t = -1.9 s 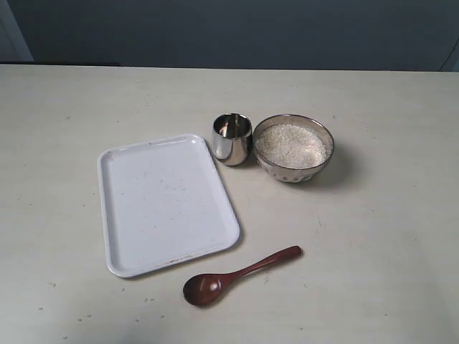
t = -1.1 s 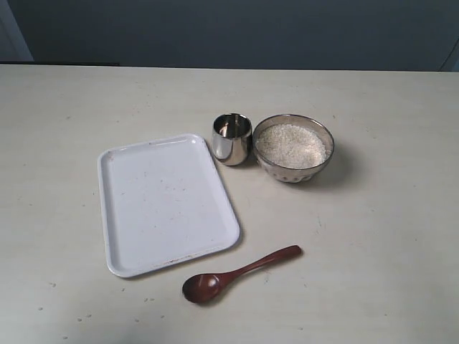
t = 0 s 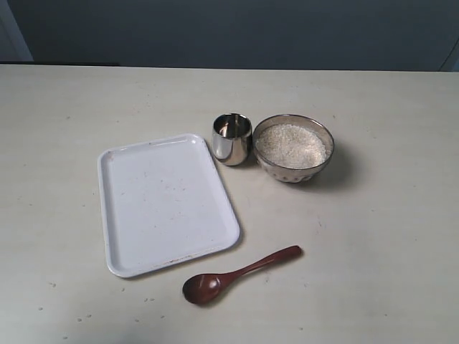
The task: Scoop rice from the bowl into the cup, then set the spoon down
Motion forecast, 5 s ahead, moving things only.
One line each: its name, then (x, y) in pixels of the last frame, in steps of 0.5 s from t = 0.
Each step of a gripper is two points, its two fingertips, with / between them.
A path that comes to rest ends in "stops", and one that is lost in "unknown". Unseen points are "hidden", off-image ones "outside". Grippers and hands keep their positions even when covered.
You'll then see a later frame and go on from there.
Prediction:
dark red wooden spoon: (237, 274) (237, 274) (237, 274) (237, 274) (238, 273) (240, 271) (256, 273) hidden hidden hidden hidden
robot's right gripper: outside (283, 205)/(284, 195) (267, 254)/(269, 223) (280, 284)/(277, 253) (271, 282)/(268, 251) (269, 286)/(268, 267) (288, 289)/(287, 277) (364, 171)/(362, 158) (387, 124)/(386, 112) (372, 119)/(370, 108) (357, 128)/(354, 118)

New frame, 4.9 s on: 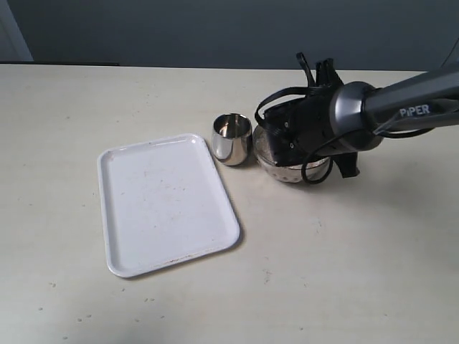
dark red wooden spoon: hidden hidden hidden (323, 148) (323, 150) (323, 153) (323, 150) (323, 147) (319, 150) (310, 146) (299, 131)
robot's right gripper: (358, 123)/(356, 113) (355, 136)/(352, 126) (352, 155)/(351, 145) (351, 162)/(350, 152) (352, 173)/(352, 163) (351, 168)/(351, 158) (350, 165)/(351, 154) (351, 166)/(353, 156) (340, 174)/(343, 164) (335, 174)/(339, 165) (317, 147)/(322, 138)

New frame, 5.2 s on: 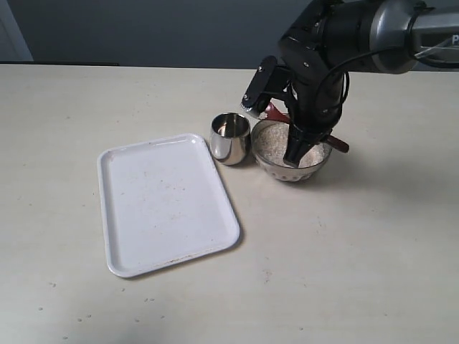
dark red wooden spoon: (293, 124) (290, 123) (266, 135) (268, 132) (266, 122) (268, 116) (266, 117) (266, 116) (266, 115) (267, 118) (268, 121)
robot's right gripper: (314, 145)/(318, 136) (311, 144)/(316, 135) (290, 154)/(293, 145) (293, 149)/(295, 140) (287, 127)/(291, 118) (291, 135)/(293, 126) (292, 130)/(294, 121) (291, 132)/(293, 122) (292, 128)/(294, 119) (296, 138)/(298, 128) (296, 137)/(298, 127)

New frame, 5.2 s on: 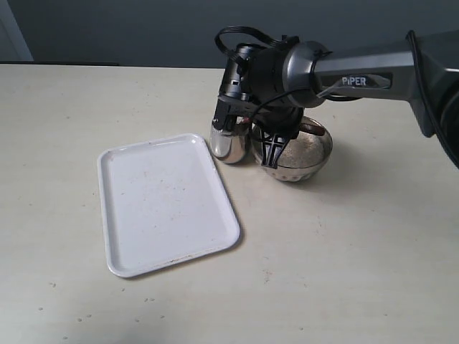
dark red wooden spoon: (268, 123) (269, 122) (269, 121) (270, 120) hidden hidden hidden hidden hidden hidden (201, 153)
robot's right gripper: (295, 135)/(298, 126) (294, 132)/(297, 123) (291, 122)/(293, 112) (294, 124)/(296, 114) (297, 120)/(298, 110) (291, 120)/(293, 110) (295, 126)/(296, 116) (296, 126)/(298, 116) (292, 127)/(294, 117) (299, 122)/(302, 112) (242, 166)/(246, 156)

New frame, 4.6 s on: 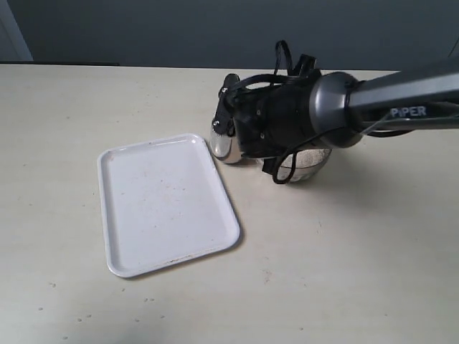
dark red wooden spoon: hidden (201, 153) (164, 178) (164, 192) (158, 183) (162, 202) (159, 199) (156, 196) stops
robot's right gripper: (298, 123)/(301, 113) (226, 175)/(229, 164) (192, 197)/(195, 187) (191, 210)/(193, 200) (185, 203)/(188, 193) (184, 214)/(193, 186) (205, 174)/(206, 170) (314, 93)/(315, 93) (418, 92)/(418, 92) (438, 92)/(439, 92) outside

